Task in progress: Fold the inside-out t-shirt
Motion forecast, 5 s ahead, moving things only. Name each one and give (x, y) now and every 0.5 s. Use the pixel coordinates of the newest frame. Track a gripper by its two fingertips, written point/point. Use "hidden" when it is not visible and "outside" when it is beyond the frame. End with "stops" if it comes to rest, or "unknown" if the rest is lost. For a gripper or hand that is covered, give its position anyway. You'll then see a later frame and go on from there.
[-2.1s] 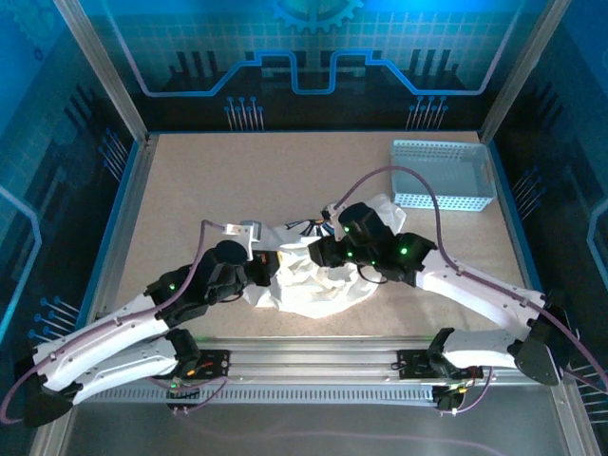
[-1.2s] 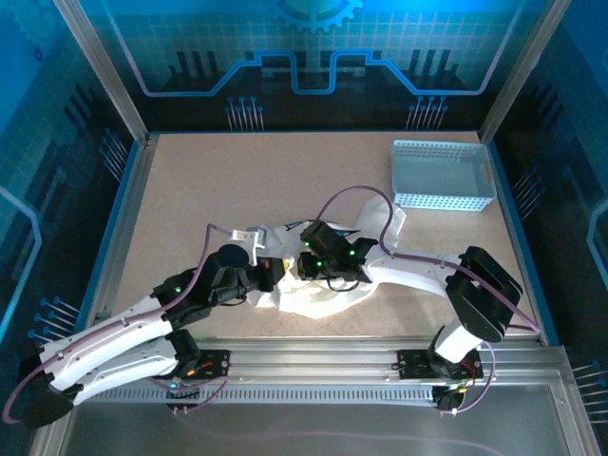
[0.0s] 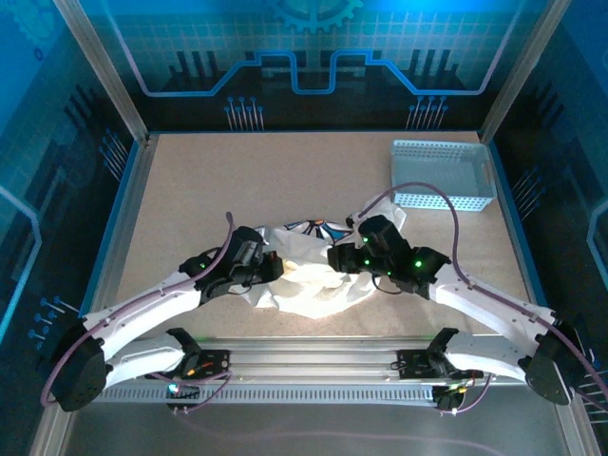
robot's left gripper: (281, 266)/(281, 266) (285, 260)/(285, 260) (288, 260)/(288, 260) (288, 261)/(288, 261) (254, 250)/(264, 248) (290, 247)/(312, 253) (306, 257)/(329, 266) (312, 258)/(328, 264) (317, 263)/(317, 263) (275, 246)/(276, 246) (201, 254)/(202, 253)
robot's right gripper: (331, 254)/(346, 250) (306, 277)/(327, 262) (320, 252)/(343, 241) (337, 242)/(359, 235) (356, 259)/(376, 255) (373, 252)/(393, 253) (375, 255)/(395, 257) (376, 255)/(396, 257) (376, 255)/(396, 257) (383, 244)/(404, 248) (375, 204)/(392, 207)

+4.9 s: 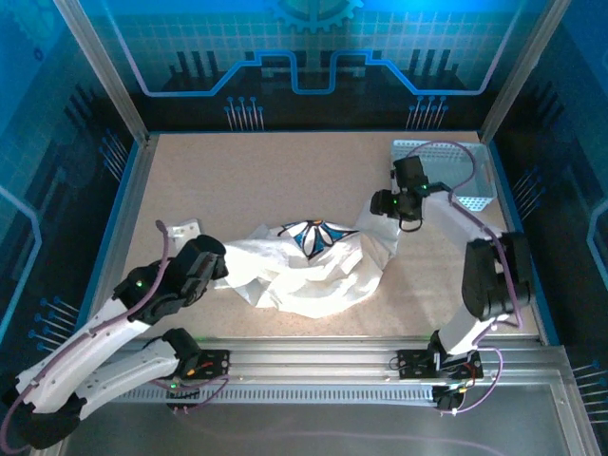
white t-shirt with flower print: (312, 263) (298, 263) (289, 264) (280, 256) (280, 210) (282, 225) (285, 240) (287, 255) stops
robot's left gripper: (212, 252)/(213, 252) (163, 257)/(164, 257) (157, 257)/(157, 256) (149, 234)/(150, 233) (76, 183)/(77, 183) (156, 215)/(156, 215) (153, 237)/(168, 219) (192, 259)/(209, 245) (216, 261)/(228, 252) (225, 244)/(226, 243) (206, 227)/(206, 227)
robot's right gripper: (377, 207)/(395, 211) (376, 212)/(396, 215) (374, 227)/(391, 230) (396, 201)/(397, 201) (453, 159)/(453, 160) (389, 207)/(389, 207) (378, 215)/(401, 213) (383, 231)/(405, 229) (381, 235)/(404, 234) (367, 232)/(382, 232) (380, 222)/(381, 222)

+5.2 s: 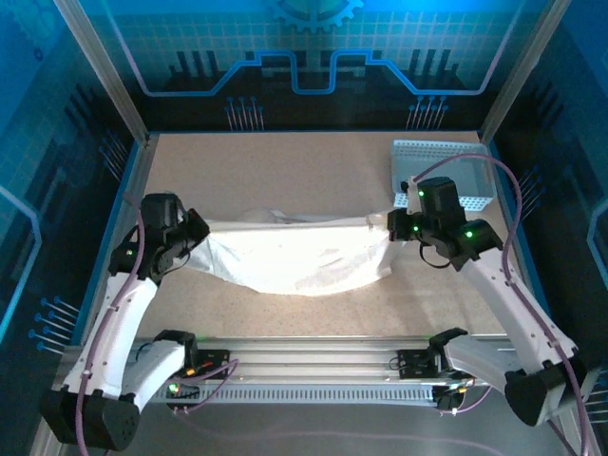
white t-shirt with flower print: (294, 252) (292, 249) (293, 248) (294, 248) (295, 248) (295, 247) (294, 245) (291, 236) (288, 226) (283, 192) (266, 242)
robot's left gripper: (202, 226)/(202, 225) (215, 221)/(221, 217) (192, 236)/(213, 220) (191, 242)/(205, 230) (197, 230)/(197, 230) (188, 228)/(188, 228) (186, 227)/(187, 227) (184, 225)/(185, 224) (147, 200)/(147, 200) (41, 164)/(41, 163) (111, 109)/(111, 108)
robot's right gripper: (391, 219)/(392, 219) (369, 216)/(371, 216) (374, 212)/(391, 212) (386, 223)/(403, 224) (388, 223)/(406, 225) (379, 221)/(394, 224) (378, 215)/(390, 217) (379, 218)/(380, 218) (419, 179)/(420, 179) (501, 145)/(501, 145) (422, 156)/(422, 156)

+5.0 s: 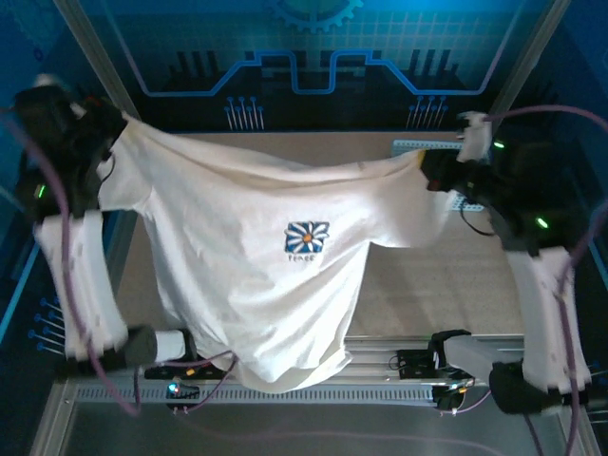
white t-shirt with flower print: (266, 242) (260, 177) (188, 188) (241, 221) (254, 188) (250, 154) (246, 182) (210, 193) (241, 207) (271, 221) (298, 233)
robot's left gripper: (109, 109)/(109, 108) (131, 111)/(131, 111) (25, 67)/(26, 66) (213, 72)/(214, 72) (194, 92)/(195, 92) (79, 39)/(80, 38) (84, 73)/(84, 72) (73, 94)/(73, 93) (22, 84)/(22, 83) (196, 50)/(197, 50) (339, 157)/(339, 157)
robot's right gripper: (423, 155)/(424, 155) (376, 153)/(377, 152) (289, 208)/(289, 207) (353, 253)/(354, 253) (408, 206)/(409, 206) (427, 135)/(428, 134) (329, 181)/(329, 181) (321, 169)/(321, 169) (263, 216)/(263, 215) (303, 237)/(303, 237) (381, 257)/(381, 257)

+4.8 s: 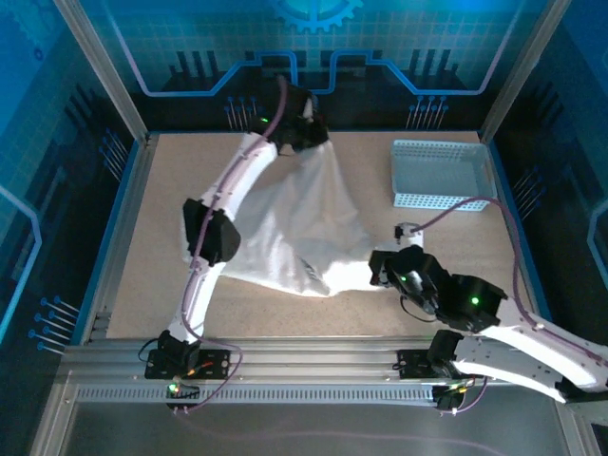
white t-shirt with flower print: (290, 230) (309, 238) (322, 243) stops
robot's left gripper: (322, 136)/(322, 136) (319, 168)/(338, 165) (208, 194)/(239, 188) (221, 203)/(244, 202) (226, 199)/(241, 199) (225, 199)/(237, 199) (228, 202)/(230, 202) (210, 201)/(211, 201) (190, 200)/(201, 191) (215, 198)/(233, 194) (209, 204)/(220, 202)
robot's right gripper: (373, 253)/(374, 253) (372, 260)/(373, 260) (380, 254)/(381, 255) (384, 256)/(388, 258) (357, 219)/(382, 218) (293, 215)/(311, 209) (296, 214)/(312, 210) (329, 214)/(342, 213) (343, 212)/(355, 212) stops

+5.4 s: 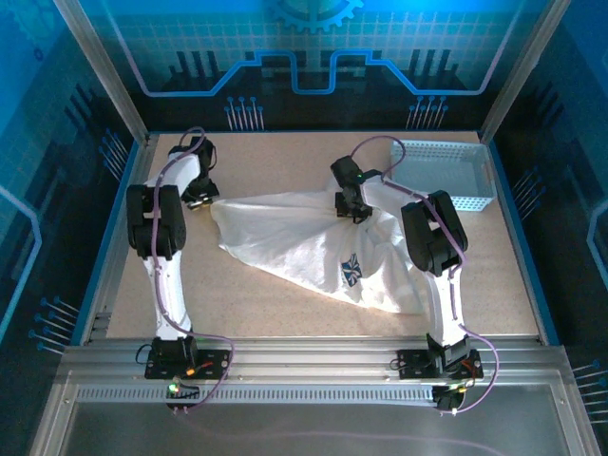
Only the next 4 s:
white t-shirt with flower print: (325, 243) (325, 243) (325, 244) (327, 244) (322, 224) (317, 242) (318, 248) stops
robot's left gripper: (196, 208)/(201, 206) (199, 210)/(210, 204) (211, 236)/(230, 227) (230, 235)/(232, 234) (210, 183)/(210, 183) (221, 161)/(228, 158) (218, 227)/(246, 220) (246, 292)/(266, 291) (248, 292)/(262, 290)
robot's right gripper: (345, 212)/(357, 212) (345, 214)/(359, 214) (345, 228)/(369, 223) (360, 241)/(365, 240) (389, 199)/(389, 198) (380, 181)/(381, 181) (375, 201)/(377, 201) (370, 216)/(394, 213) (362, 262)/(385, 257)

